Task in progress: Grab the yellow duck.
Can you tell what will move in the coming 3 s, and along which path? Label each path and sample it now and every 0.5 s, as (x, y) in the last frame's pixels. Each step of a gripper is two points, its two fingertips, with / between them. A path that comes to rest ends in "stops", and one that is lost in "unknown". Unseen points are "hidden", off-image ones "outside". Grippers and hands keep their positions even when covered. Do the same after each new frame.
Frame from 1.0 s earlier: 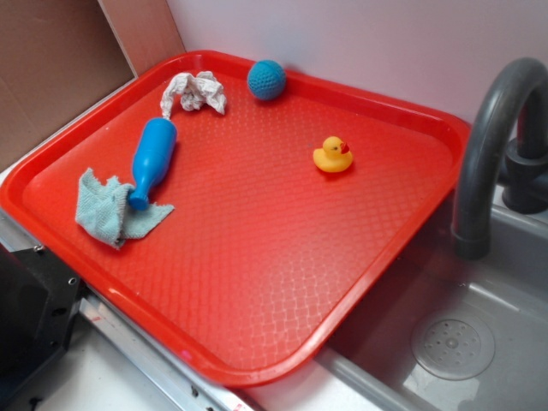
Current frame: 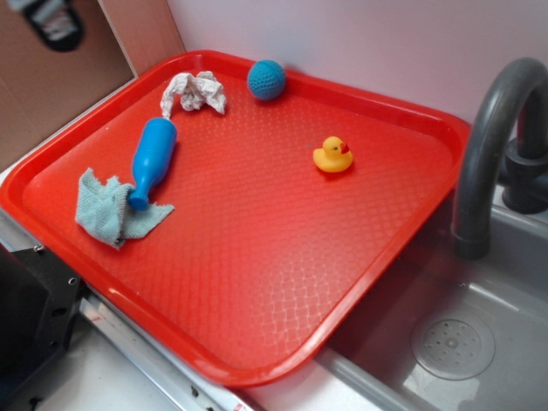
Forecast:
yellow rubber duck: (332, 156) (332, 156) (332, 156) (333, 155) (332, 153) (312, 145) (234, 80)
robot's right gripper: (49, 17)/(67, 46) (204, 36)/(221, 73) (297, 86)/(308, 128) (328, 140)/(333, 183) (336, 155)/(339, 193) (334, 159)/(337, 186) (241, 77)/(259, 93)

